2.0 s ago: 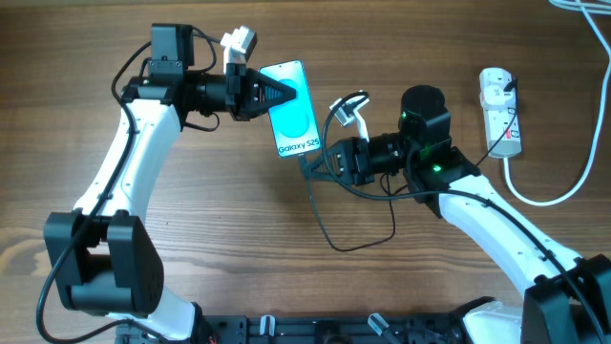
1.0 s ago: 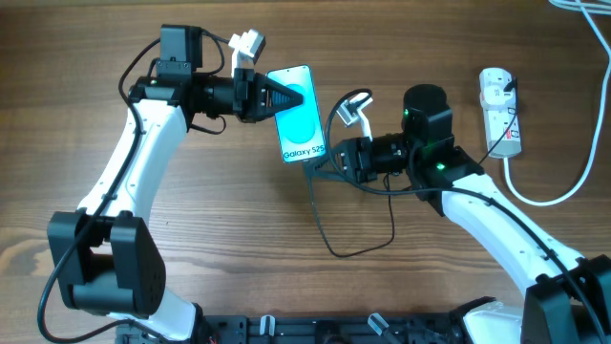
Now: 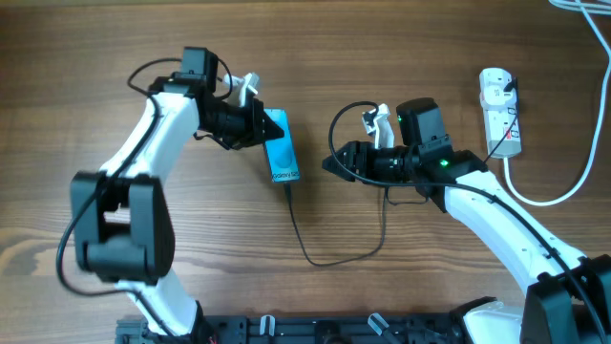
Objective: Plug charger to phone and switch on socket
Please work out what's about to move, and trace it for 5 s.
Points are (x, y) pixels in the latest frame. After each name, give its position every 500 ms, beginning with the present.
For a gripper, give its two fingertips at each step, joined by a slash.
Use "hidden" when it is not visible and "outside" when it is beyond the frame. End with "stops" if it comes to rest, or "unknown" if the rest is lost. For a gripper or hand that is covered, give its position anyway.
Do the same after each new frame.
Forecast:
blue-screen Galaxy phone: (280, 145) (282, 152) (282, 153) (279, 156) (288, 156) (296, 156) (302, 156) stops
robot's left gripper: (282, 134)/(283, 134) (283, 143)/(284, 143) (283, 144)/(284, 144) (280, 147)/(283, 146) (279, 149)/(284, 146) (278, 149)/(286, 145) (244, 101)/(252, 99) (219, 90)/(259, 85) stops
robot's right gripper: (325, 165)/(344, 169) (332, 171)/(353, 176) (332, 172)/(354, 177) (332, 172)/(354, 178) (332, 172)/(354, 178) (333, 172)/(354, 177) (359, 184)/(359, 184) (444, 124)/(444, 124) (549, 85)/(550, 85) (536, 101)/(536, 101) (526, 103)/(526, 103)

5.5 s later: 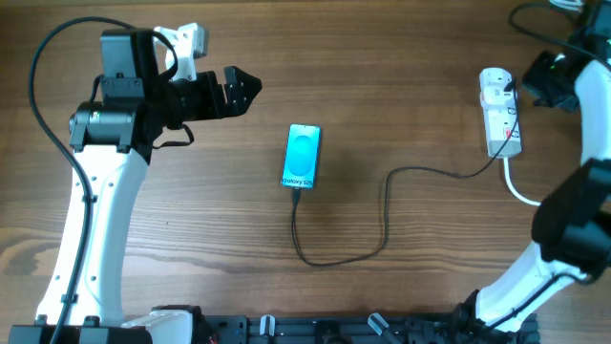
robot's right gripper: (543, 88)/(543, 89) (551, 86)/(551, 86) (549, 111)/(549, 111) (515, 107)/(516, 108) (515, 108)/(515, 109) (512, 107)/(512, 107) (509, 112)/(510, 112) (579, 85)/(579, 85) (523, 172)/(530, 173) (476, 199)/(532, 212) (444, 161)/(495, 152)

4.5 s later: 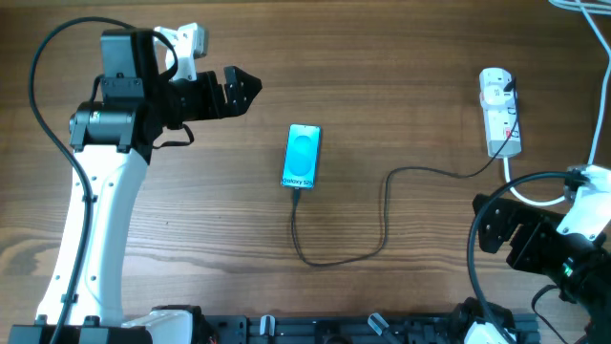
robot's left gripper: (219, 89)/(259, 85) (219, 89)/(259, 85) (219, 89)/(259, 85) (219, 89)/(259, 85) (219, 89)/(259, 85) (219, 89)/(259, 85) (197, 82)/(244, 84) (144, 157)/(205, 162) (169, 173)/(220, 180) (166, 169)/(218, 176) (176, 181)/(225, 185)
robot's right gripper: (476, 199)/(532, 212) (444, 161)/(495, 152) (419, 182)/(469, 166) (426, 179)/(479, 164) (423, 183)/(474, 170) stops

